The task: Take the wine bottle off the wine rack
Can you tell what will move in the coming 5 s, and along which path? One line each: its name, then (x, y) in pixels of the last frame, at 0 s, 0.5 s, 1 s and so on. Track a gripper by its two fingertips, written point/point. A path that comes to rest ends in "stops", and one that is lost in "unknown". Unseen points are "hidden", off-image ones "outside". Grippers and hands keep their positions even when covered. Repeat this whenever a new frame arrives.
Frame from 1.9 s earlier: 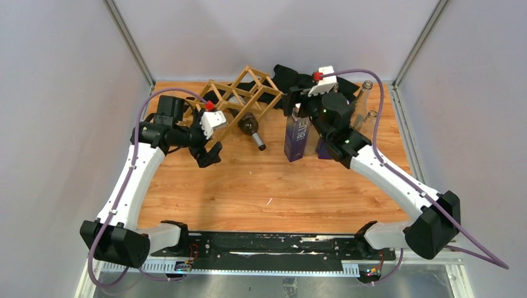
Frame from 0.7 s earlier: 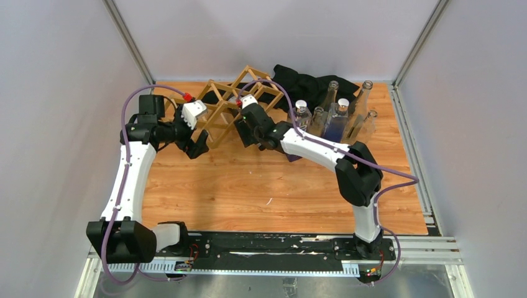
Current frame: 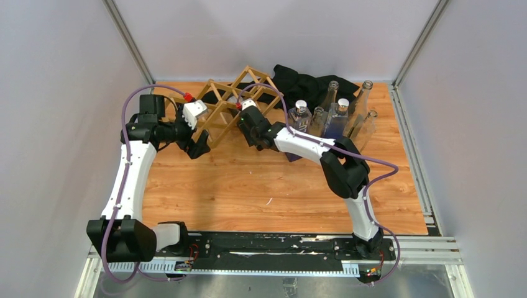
dark wine bottle: (246, 122) (246, 122) (247, 125) (252, 134) (254, 140) (257, 152) (252, 166) (245, 175) (244, 181) (245, 171) (250, 161)
robot's left gripper: (196, 131)/(210, 148) (198, 131)/(211, 149) (200, 132)/(213, 150) (201, 133)/(213, 150) (202, 133)/(213, 152) (218, 140)/(223, 164) (228, 148)/(225, 175) (232, 158)/(223, 184) (230, 161)/(223, 183) (233, 159)/(234, 182) (241, 163)/(245, 185)
robot's right gripper: (250, 139)/(257, 135) (248, 141)/(256, 137) (250, 143)/(257, 140) (258, 156)/(264, 153) (260, 165)/(266, 163) (268, 176)/(274, 174) (266, 187)/(272, 184) (260, 195)/(264, 190) (256, 194)/(264, 187) (263, 179)/(277, 164) (267, 157)/(282, 141)

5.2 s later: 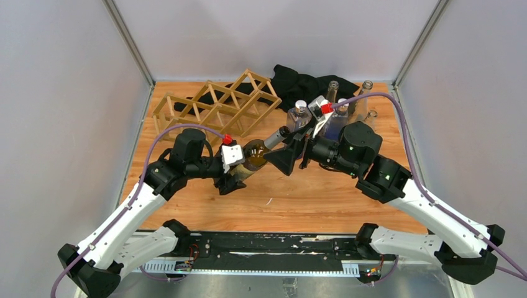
dark wine bottle: (252, 158) (252, 160) (256, 161) (282, 174) (295, 169) (298, 158) (296, 156) stops
robot's left gripper: (242, 163)/(247, 185) (244, 164)/(249, 185) (243, 157)/(251, 181) (226, 143)/(239, 162) (208, 133)/(227, 147) (201, 129)/(221, 140) (201, 132)/(221, 143) (201, 132)/(221, 144) (191, 133)/(211, 145) (193, 152)/(211, 162) (193, 154)/(212, 163)
robot's right gripper: (264, 154)/(279, 139) (254, 135)/(264, 129) (257, 135)/(263, 132) (281, 148)/(288, 144) (291, 145)/(298, 142) (294, 134)/(301, 132) (290, 132)/(297, 129) (283, 133)/(304, 124) (305, 130)/(330, 123) (335, 158)/(362, 160) (369, 165)/(393, 178)

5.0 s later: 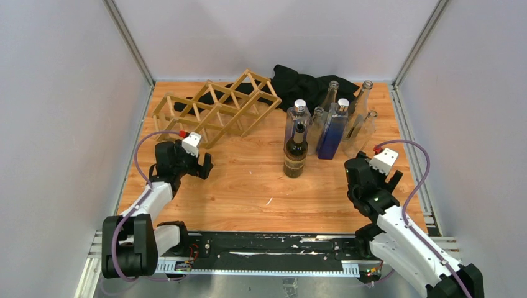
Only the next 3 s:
robot's left gripper: (194, 155)/(213, 164) (187, 143)/(208, 149) stops
robot's right gripper: (368, 165)/(392, 178) (381, 165)/(401, 182) (371, 157)/(392, 170) (359, 150)/(383, 157) (351, 153)/(374, 156) (350, 153)/(374, 155) unknown

